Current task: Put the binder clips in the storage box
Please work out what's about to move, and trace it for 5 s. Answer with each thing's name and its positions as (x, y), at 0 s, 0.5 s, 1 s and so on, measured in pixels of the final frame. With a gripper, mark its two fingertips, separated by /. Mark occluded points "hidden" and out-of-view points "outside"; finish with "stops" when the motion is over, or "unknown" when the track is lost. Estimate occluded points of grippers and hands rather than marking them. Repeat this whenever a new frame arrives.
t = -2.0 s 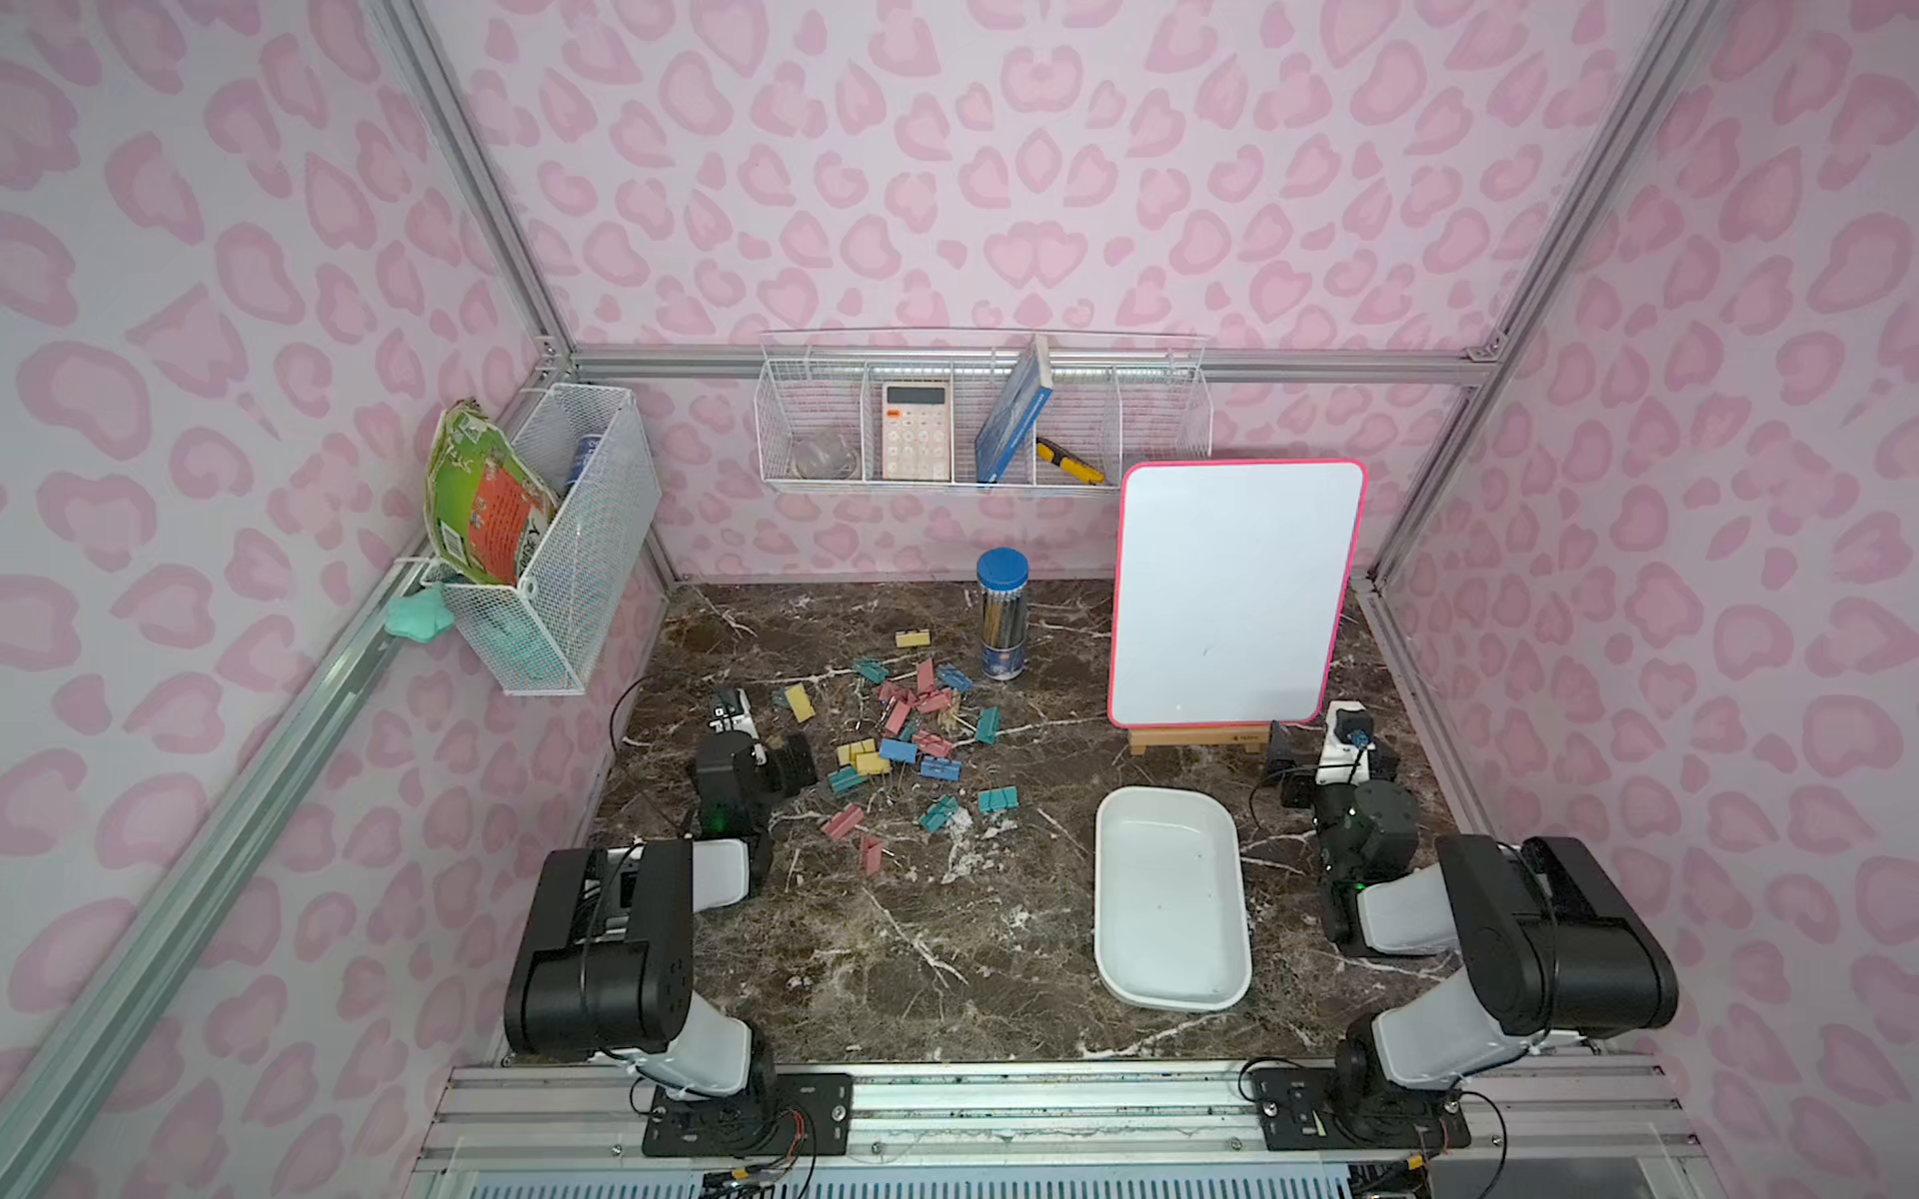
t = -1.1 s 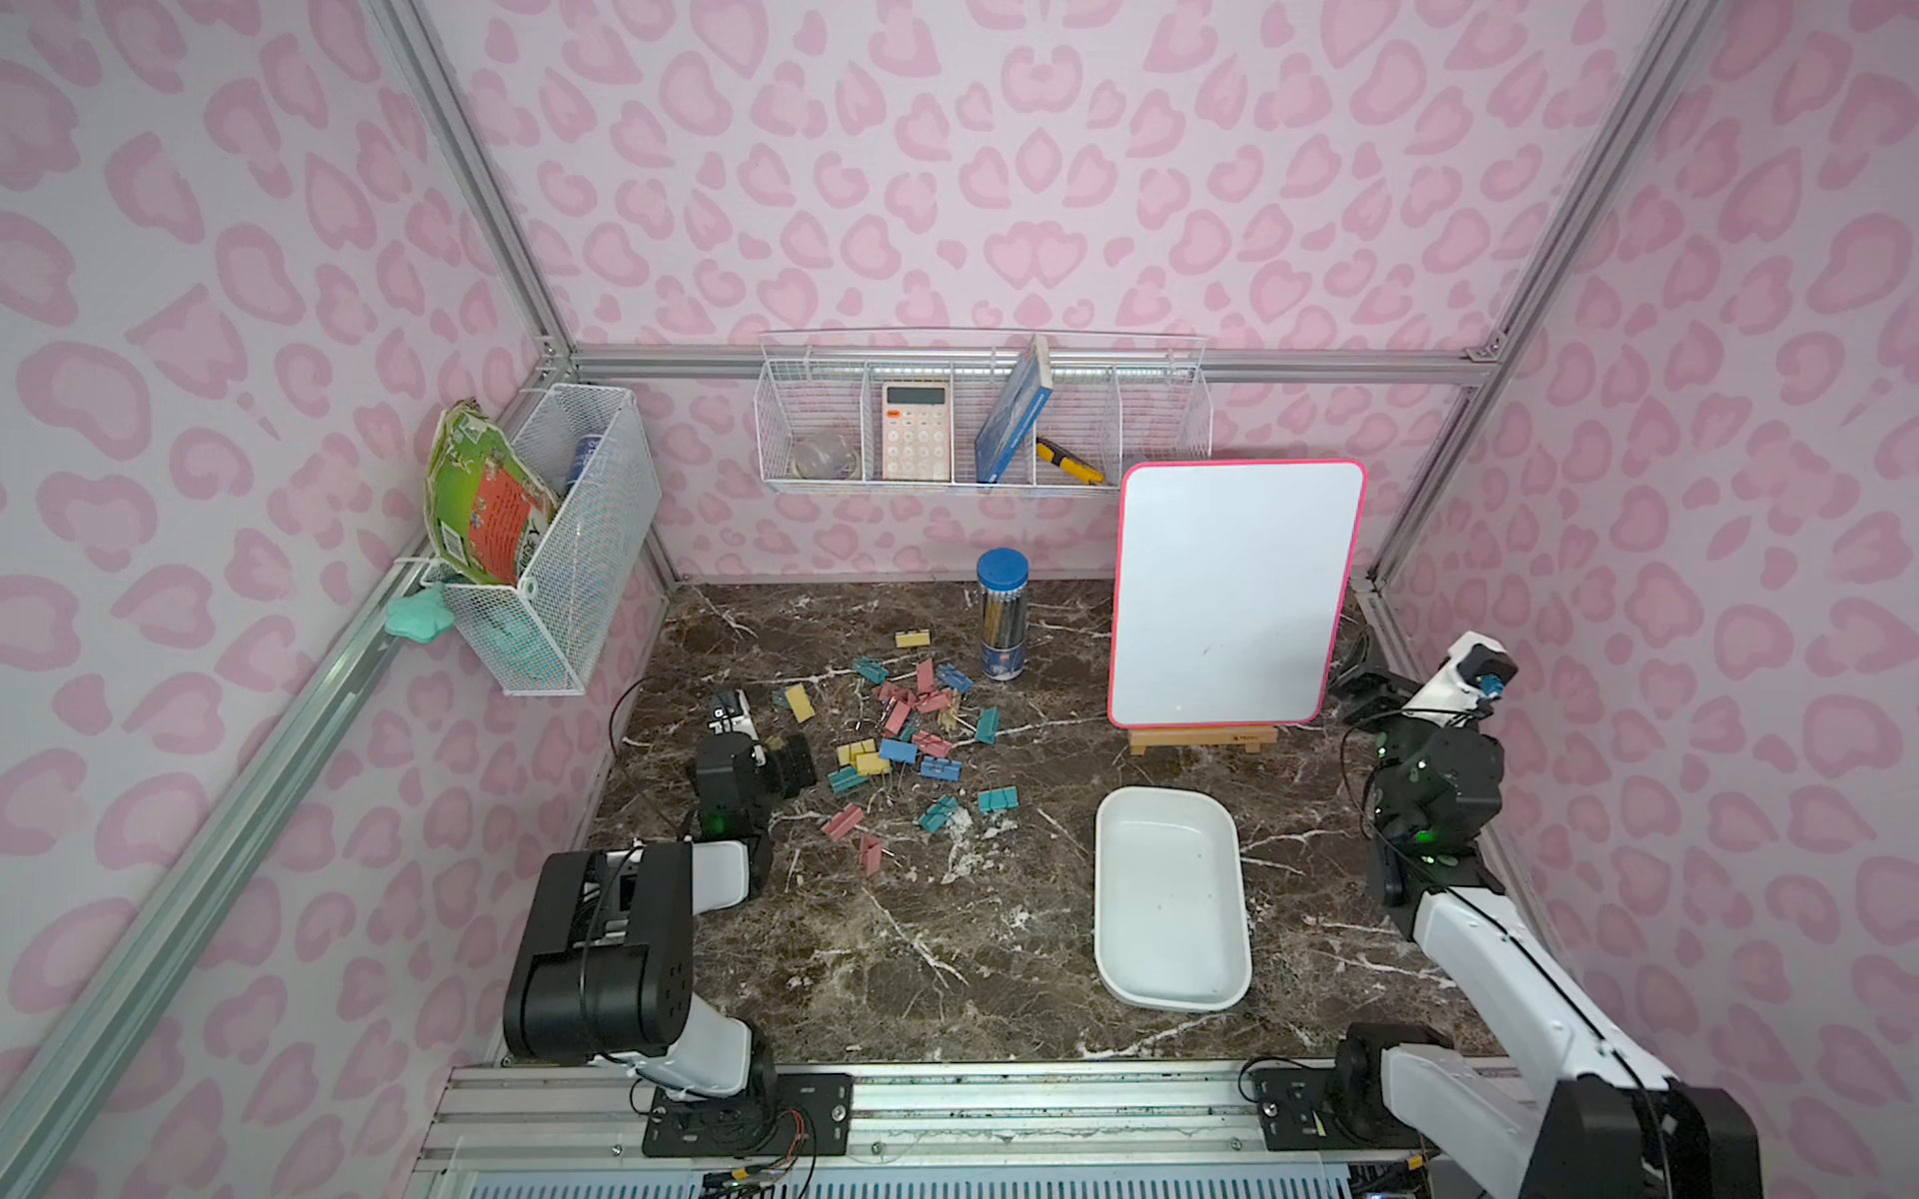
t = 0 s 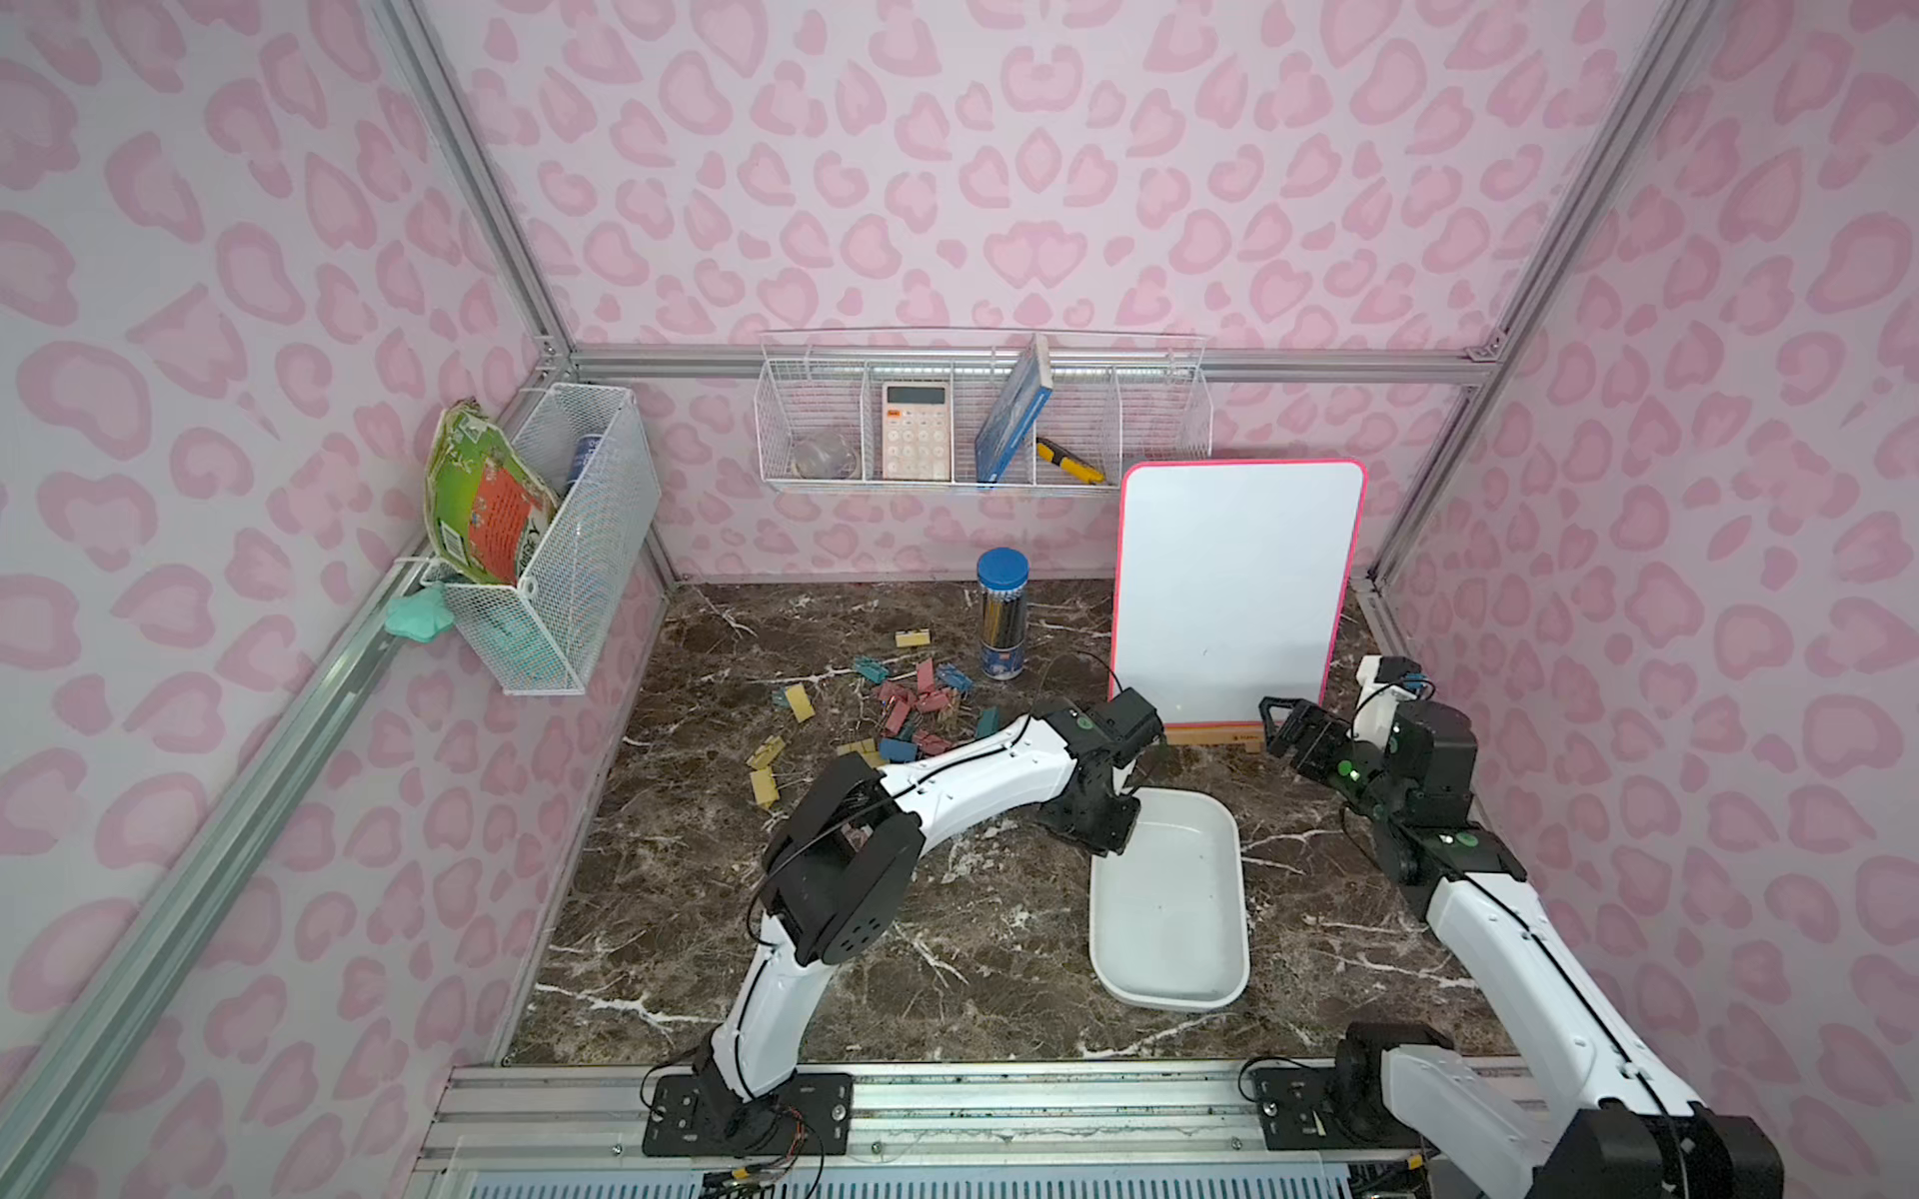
white storage box: (1169, 896) (1083, 919) (1043, 929) stops
teal binder clip: hidden (996, 800) (996, 800) (996, 800) (996, 800) (996, 800) (996, 796) (997, 814) (991, 870) (979, 905) (978, 914)
robot's left gripper: (1096, 847)/(1109, 852) (1076, 844)/(1079, 848) (1078, 850)/(1081, 870) (993, 674)/(1057, 722) (873, 725)/(947, 720) (882, 724)/(956, 724) (884, 721)/(958, 723) (866, 718)/(942, 710) (821, 724)/(899, 701) (871, 735)/(928, 733) (931, 773)/(975, 789)
robot's right gripper: (1264, 701)/(1319, 726) (1256, 697)/(1313, 716) (1247, 703)/(1305, 721) (1062, 726)/(1116, 709) (986, 770)/(1020, 745) (967, 771)/(989, 752) (984, 774)/(988, 770) (1006, 754)/(1008, 753) (1011, 847)/(1012, 848) (984, 865)/(996, 879) (1115, 760)/(1147, 792)

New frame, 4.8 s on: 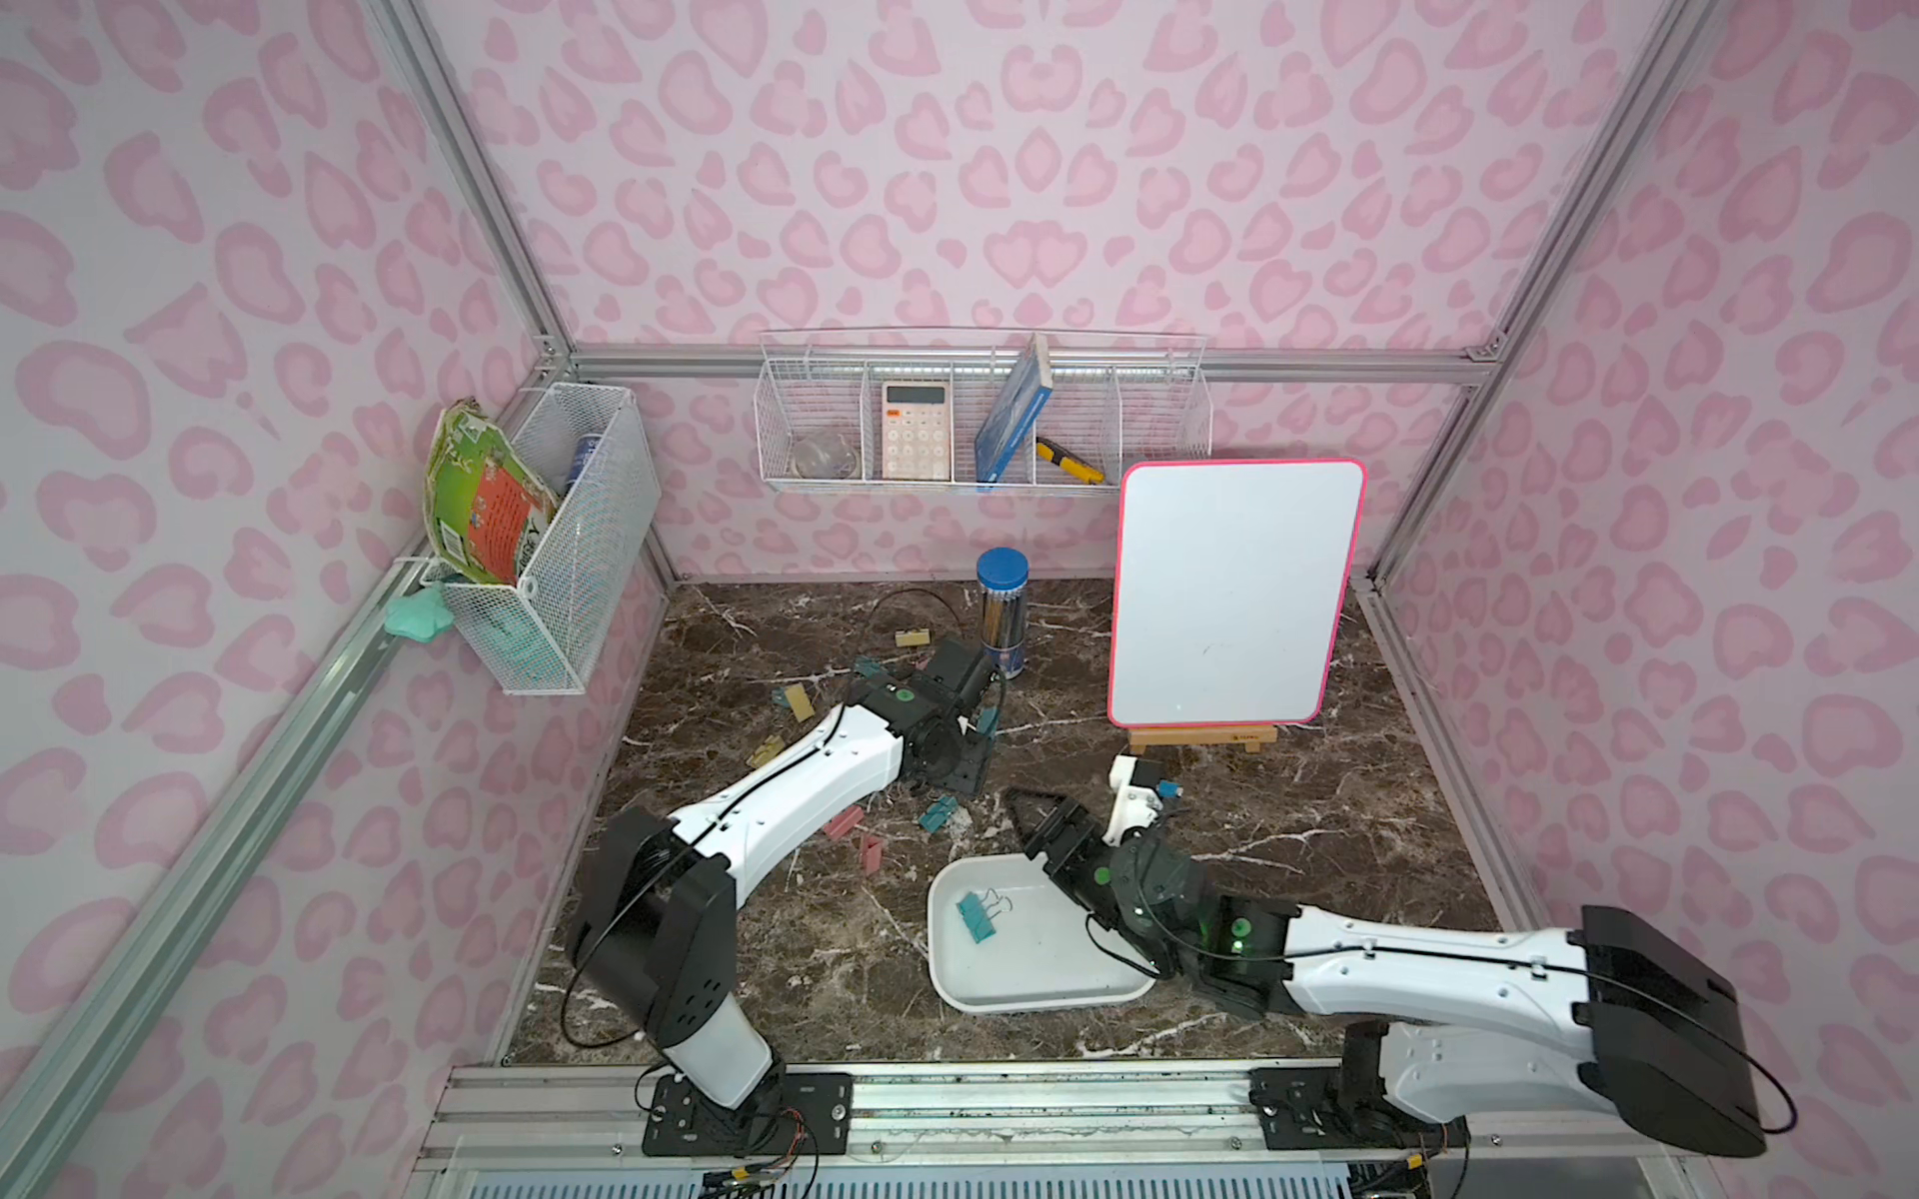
teal binder clip: (939, 812) (937, 807) (936, 803) hidden (965, 926) (962, 925) (956, 923) (956, 923) (956, 923) (956, 923) hidden
robot's left gripper: (920, 758)/(971, 771) (936, 799)/(962, 811) (945, 762)/(948, 763) (975, 827)/(979, 827) (970, 895)/(973, 895) (946, 824)/(962, 822) (845, 829)/(912, 813) (872, 845)/(901, 840) (876, 836)/(891, 834) (1010, 822)/(1027, 827) (980, 926)/(997, 933)
robot's right gripper: (1008, 793)/(1038, 824) (1179, 762)/(1209, 790) (1207, 772)/(1234, 798) (1174, 769)/(1216, 793) (1185, 787)/(1222, 805) (1191, 780)/(1227, 799) (1187, 774)/(1224, 791) (1186, 787)/(1224, 803) (1175, 787)/(1215, 802) (1154, 777)/(1199, 790) (1171, 782)/(1213, 797)

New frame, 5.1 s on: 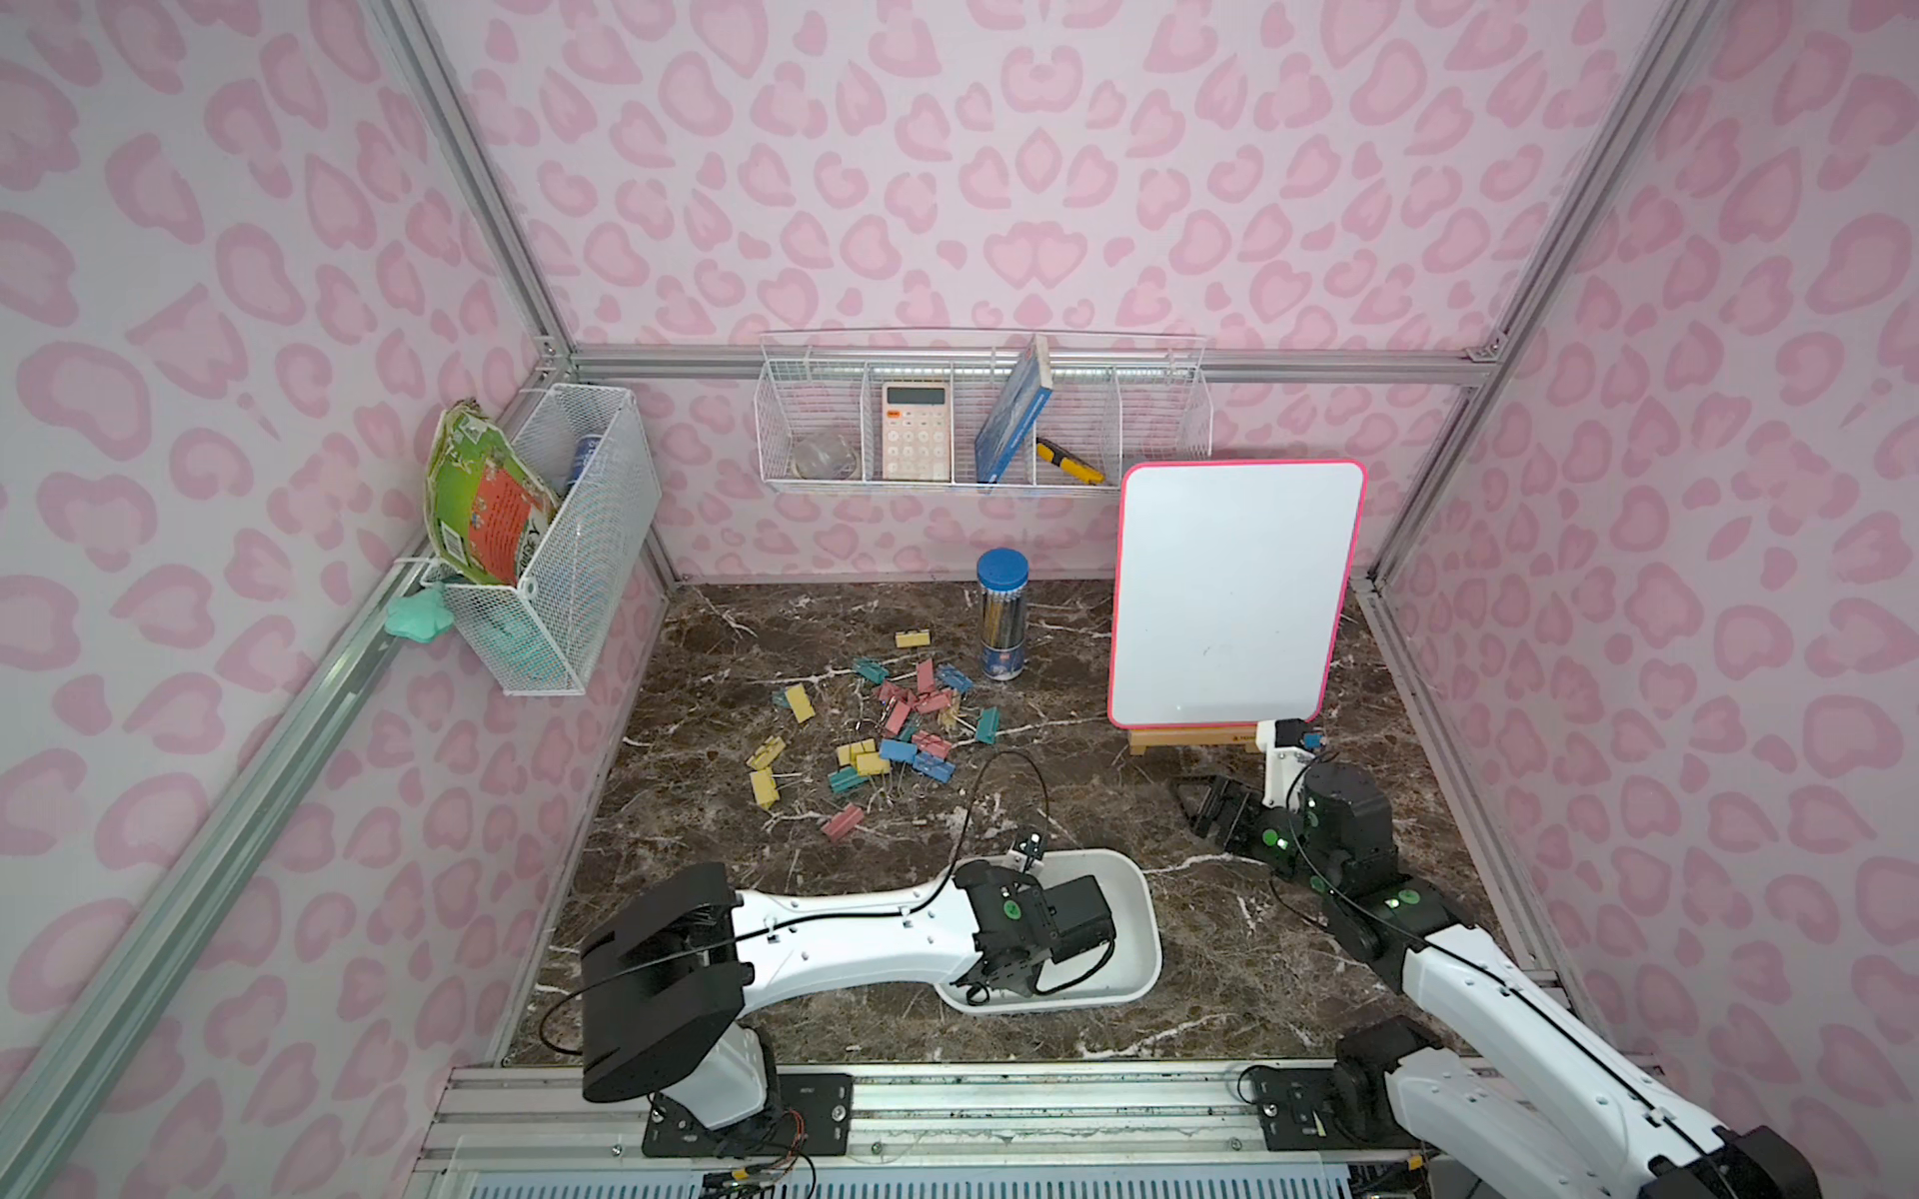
robot's left gripper: (978, 933)/(1000, 943) (933, 833)/(978, 838) (813, 786)/(859, 793) (837, 813)/(877, 825) (845, 821)/(874, 829) (858, 802)/(881, 804) (848, 826)/(885, 829) (837, 831)/(877, 834) (845, 835)/(872, 837) stops

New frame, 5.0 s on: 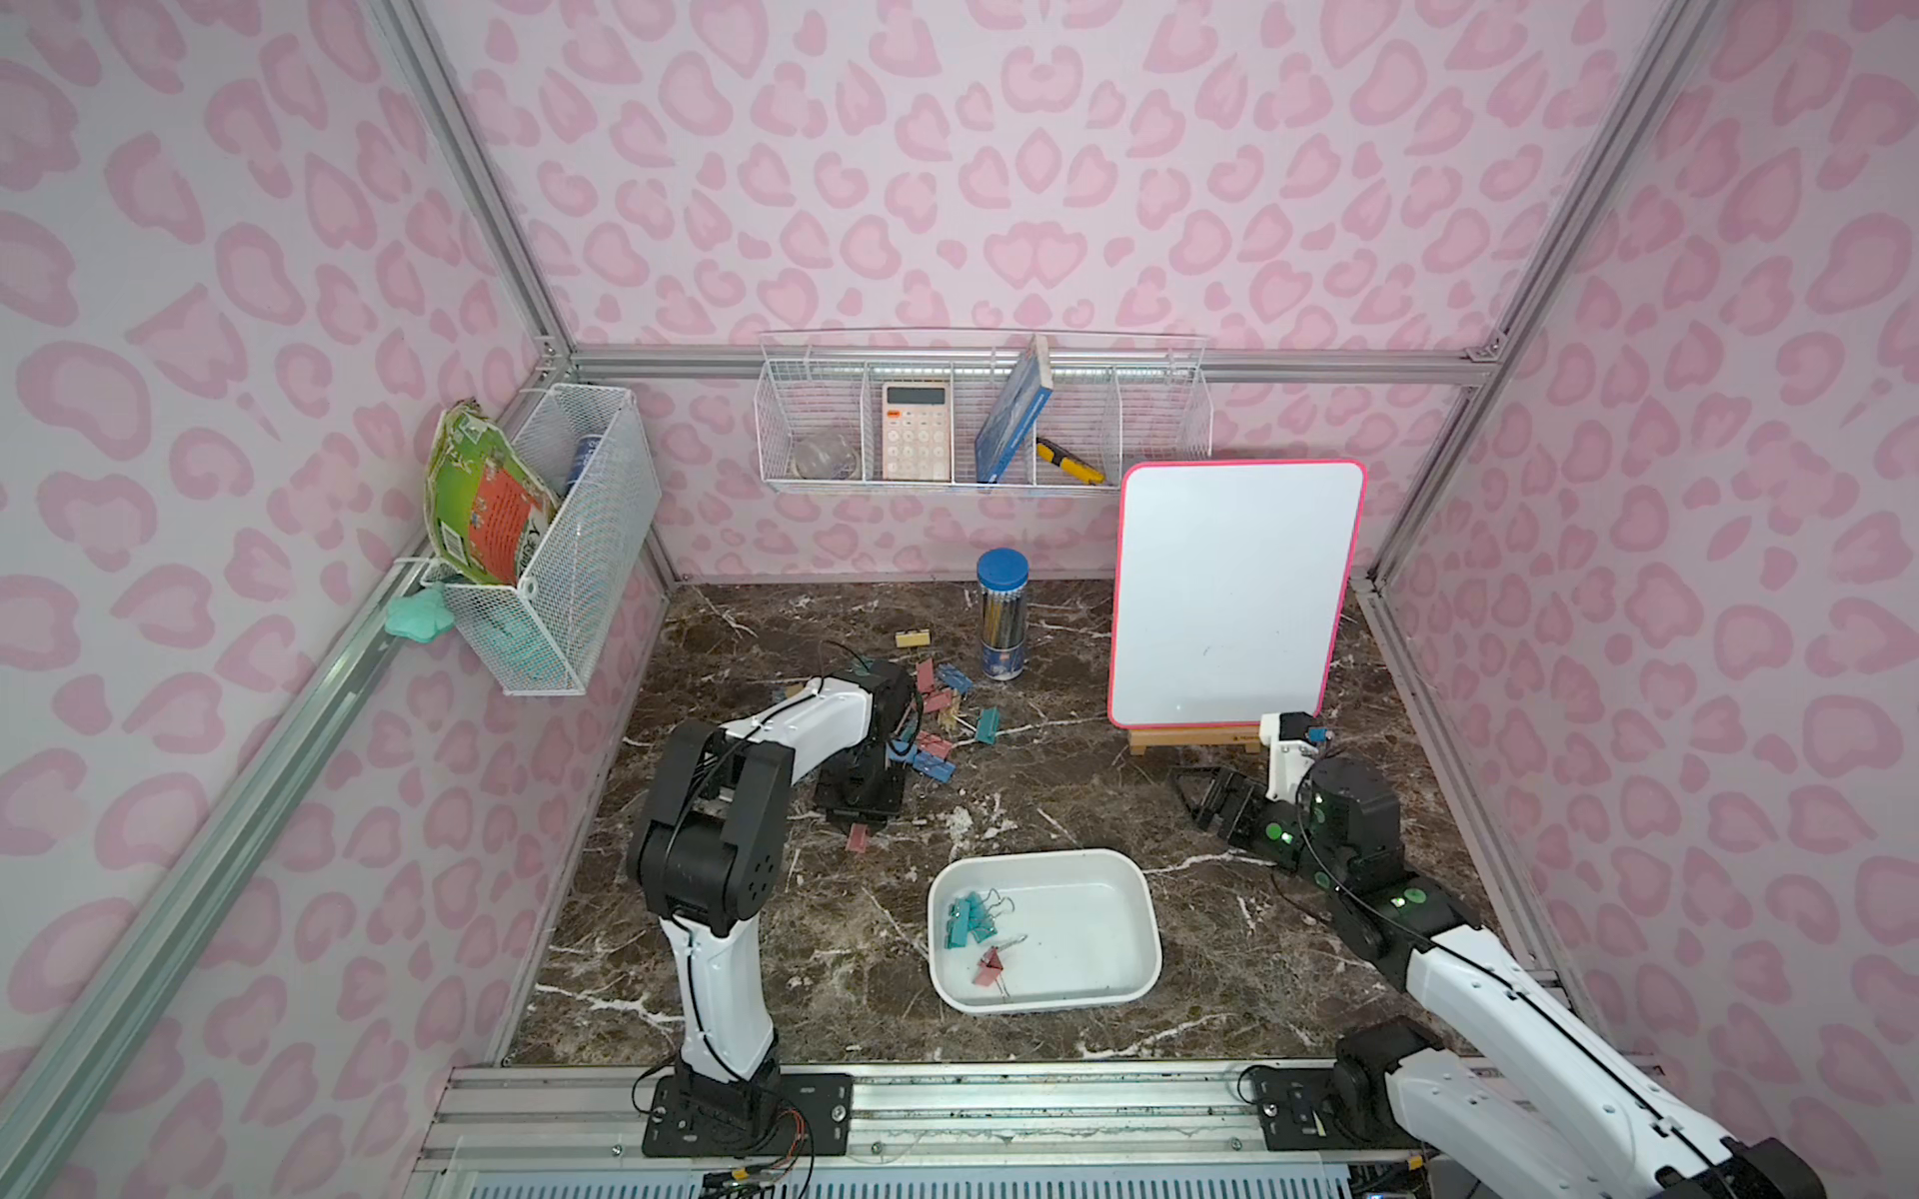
pink binder clip: (858, 836) (925, 859) (981, 911) (1018, 912) stops
teal binder clip: (987, 722) hidden (987, 722) (987, 722) (987, 722) hidden (954, 749) (968, 758) hidden hidden hidden
robot's left gripper: (855, 841)/(875, 843) (885, 806)/(904, 806) (976, 902)/(1000, 906) (987, 901)/(1032, 912) (823, 764)/(901, 734) (816, 757)/(896, 741) stops
robot's right gripper: (1170, 772)/(1210, 789) (1167, 770)/(1207, 787) (1162, 751)/(1203, 767) (1153, 737)/(1192, 746) (1010, 707)/(1049, 710) (942, 697)/(980, 693) (945, 713)/(994, 703) (935, 722)/(993, 713) (945, 747)/(1002, 727) (960, 763)/(1000, 734) (966, 760)/(989, 742)

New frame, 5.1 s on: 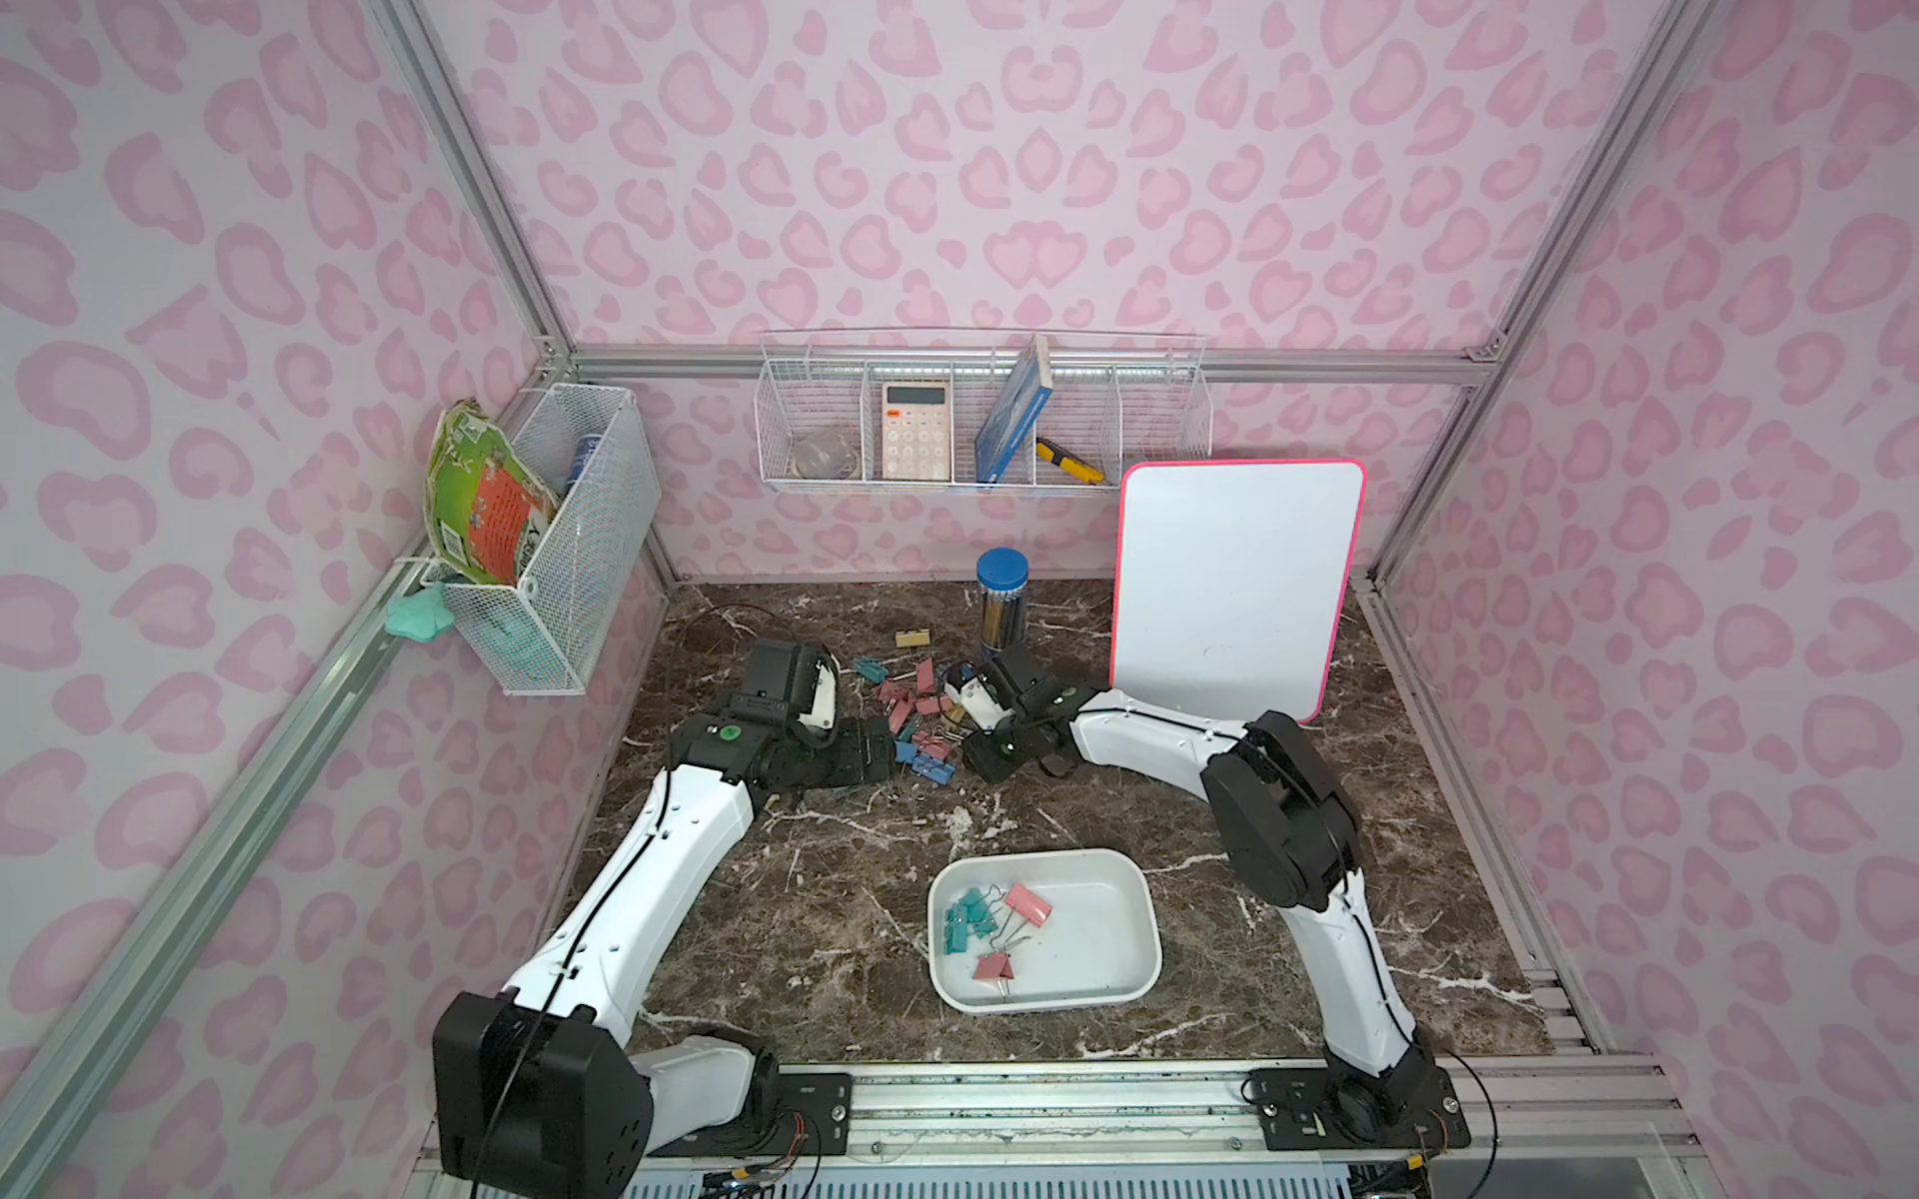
pink binder clip: (989, 965) (989, 965) (989, 965) (993, 968) (993, 968) (993, 968) (993, 968) (999, 970) (1031, 977) stops
blue binder clip: (939, 770) (939, 770) (939, 770) (939, 770) hidden hidden hidden (976, 847) (983, 917) stops
robot's left gripper: (820, 761)/(894, 751) (814, 759)/(890, 749) (806, 754)/(883, 744) (802, 753)/(879, 742) (765, 751)/(846, 734) stops
robot's right gripper: (967, 760)/(991, 742) (997, 774)/(1025, 757) (998, 953)/(1021, 925) (966, 827)/(1006, 798) (909, 735)/(941, 713) (911, 770)/(931, 752) (921, 756)/(923, 755) (976, 857)/(978, 855) (973, 891)/(993, 877) (929, 725)/(949, 713) (907, 742)/(926, 725)

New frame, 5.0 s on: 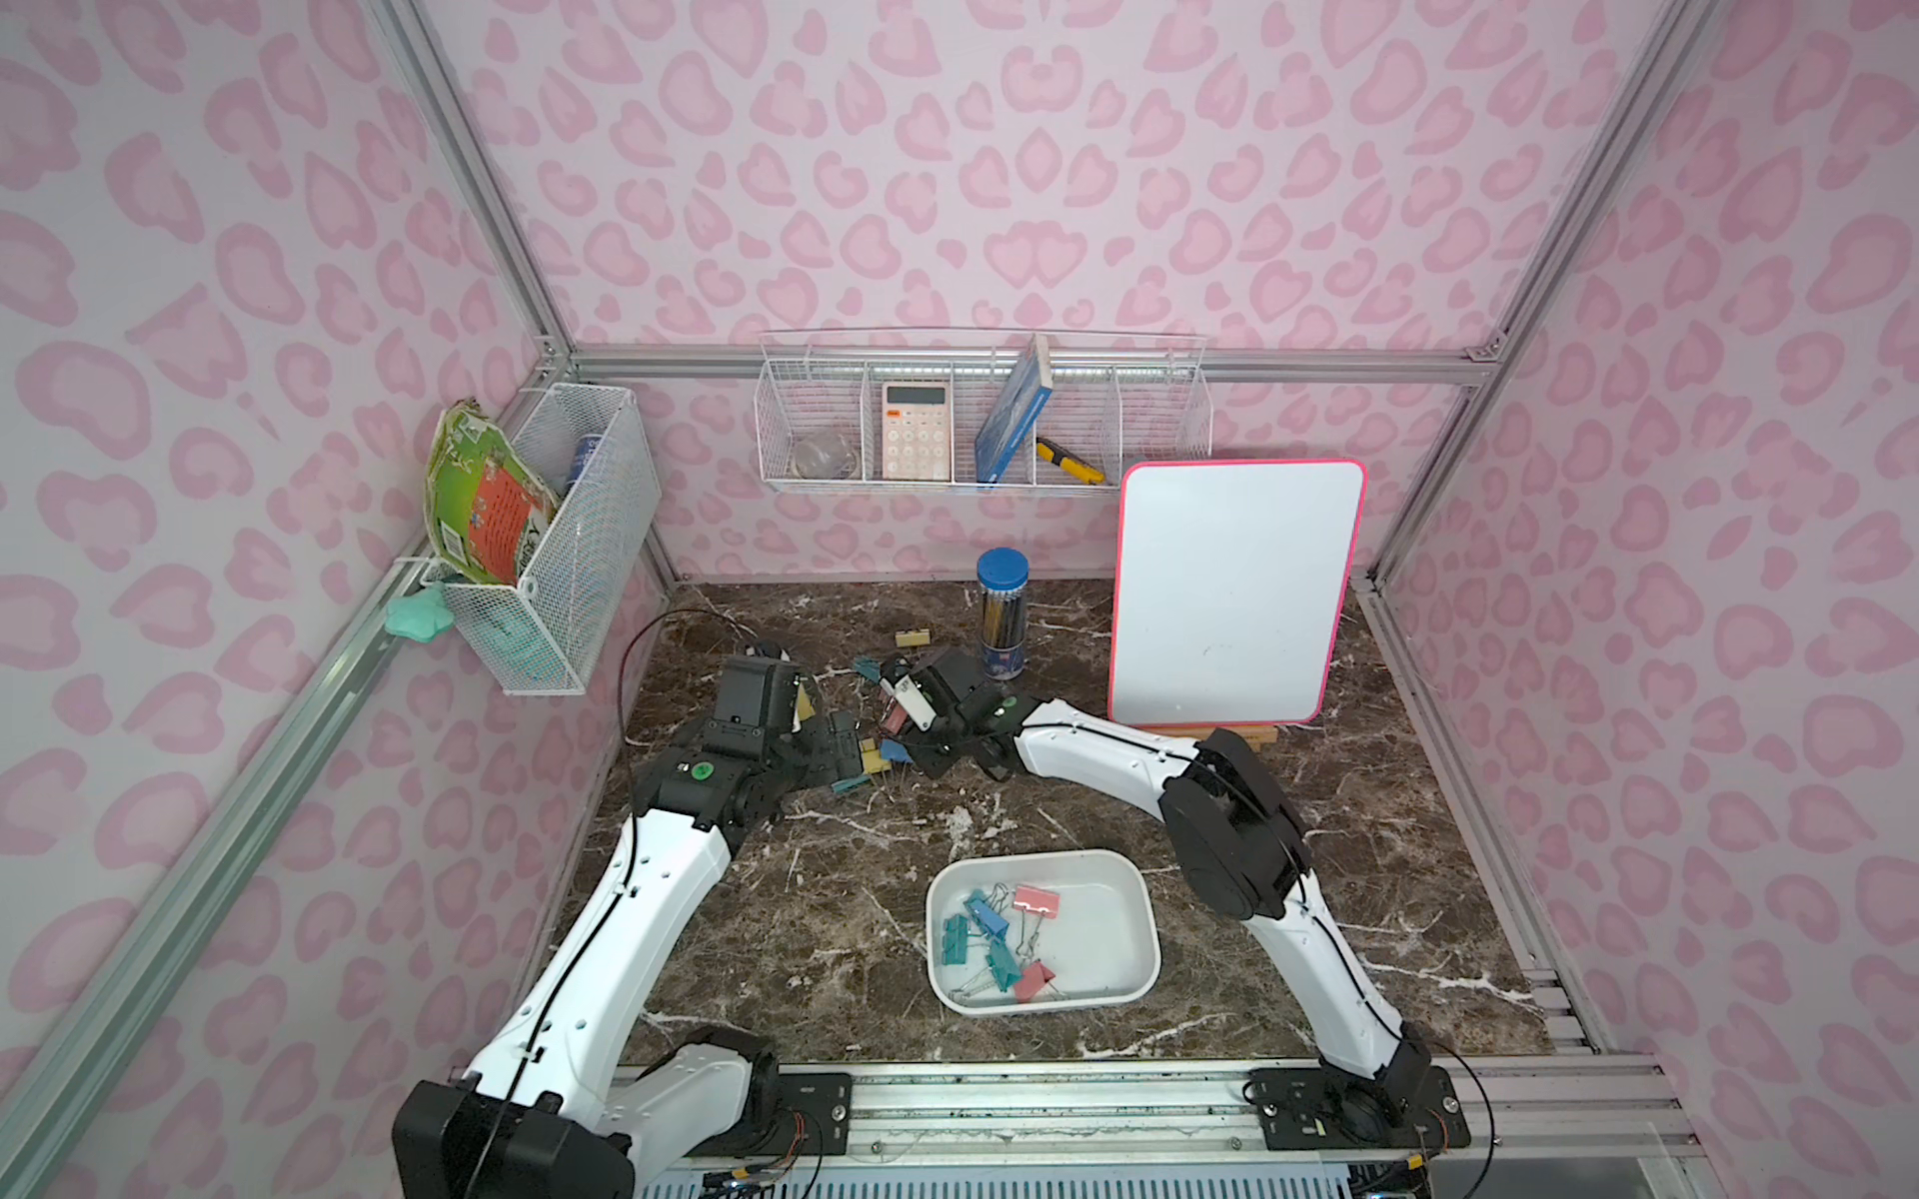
yellow binder clip: hidden hidden hidden (954, 710) (954, 710) (954, 710) (954, 710) (954, 709) (954, 708) (1002, 788) (1037, 848)
robot's left gripper: (769, 754)/(849, 737) (770, 754)/(851, 737) (793, 752)/(871, 739) (823, 751)/(896, 742) stops
robot's right gripper: (907, 742)/(926, 725) (915, 736)/(917, 733) (953, 738)/(955, 736) (1016, 847)/(1018, 846) (1004, 903)/(1020, 894) (992, 724)/(1013, 723) (971, 681)/(993, 691) (961, 692)/(966, 695) (965, 688)/(966, 689) (990, 738)/(993, 738) (1083, 889)/(1086, 887)

